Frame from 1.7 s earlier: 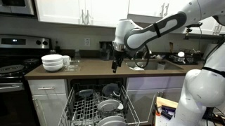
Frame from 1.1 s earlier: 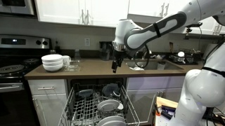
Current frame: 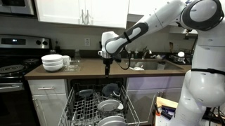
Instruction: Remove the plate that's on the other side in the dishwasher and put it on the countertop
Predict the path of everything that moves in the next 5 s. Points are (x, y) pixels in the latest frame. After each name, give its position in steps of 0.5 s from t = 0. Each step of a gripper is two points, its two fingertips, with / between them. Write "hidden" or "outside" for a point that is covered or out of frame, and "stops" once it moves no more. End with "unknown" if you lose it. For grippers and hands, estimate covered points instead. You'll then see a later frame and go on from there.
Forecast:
gripper: (108, 73)/(107, 78) (105, 80)/(104, 85) (104, 88)/(103, 93) (104, 94)/(104, 100) (105, 94)/(105, 100) (108, 97)/(107, 103) (108, 99)/(107, 103) (107, 101)/(107, 102) stops

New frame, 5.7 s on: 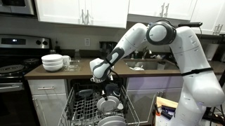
small white plate: (108, 104) (108, 103) (109, 102) (109, 100) (109, 100) (109, 100) (108, 100) (107, 98) (108, 94) (107, 89) (107, 87)
gripper: (106, 99)/(106, 100) (107, 98)/(107, 99) (107, 97)/(107, 98) (107, 96)/(107, 96) (107, 96)/(107, 96) (107, 96)/(107, 97) (106, 96)/(106, 97) (105, 94)/(106, 94) (107, 90)/(108, 90) (107, 85)/(107, 86) (107, 83)/(107, 84)

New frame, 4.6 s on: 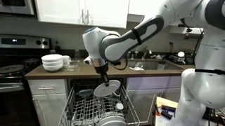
small white plate: (107, 88) (108, 86) (105, 89) (102, 89) (102, 89) (104, 89) (109, 84) (110, 80) (109, 75) (110, 74) (111, 73)
gripper: (107, 85)/(107, 85) (107, 83)/(107, 84) (103, 87)/(103, 88) (100, 87)/(100, 88) (100, 88)/(100, 89) (101, 89)/(101, 89) (105, 84)/(105, 85) (106, 81)/(106, 81) (105, 78)/(105, 78) (106, 76)/(106, 77) (107, 75)/(107, 76)

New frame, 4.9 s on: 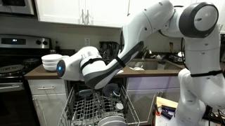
small white plate: (111, 73) (111, 73) (110, 73) (108, 72) (107, 72) (107, 71) stops
gripper: (107, 75)/(107, 76) (107, 75)/(107, 76) (107, 77)/(107, 77) (107, 75)/(107, 76) (104, 72)/(104, 73) (102, 72)/(102, 73) (103, 72)/(103, 72) (103, 72)/(103, 73) (104, 72)/(104, 72) (102, 70)/(102, 71) (101, 71)/(101, 72)

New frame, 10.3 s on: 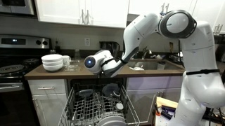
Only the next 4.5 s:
gripper: (102, 70)/(101, 73) (103, 70)/(102, 73) (101, 71)/(101, 74) (101, 70)/(101, 74) (103, 70)/(102, 73) (100, 71)/(100, 74) (98, 74)/(98, 77) (98, 74)/(98, 78) (97, 70)/(98, 78) (98, 68)/(99, 79)

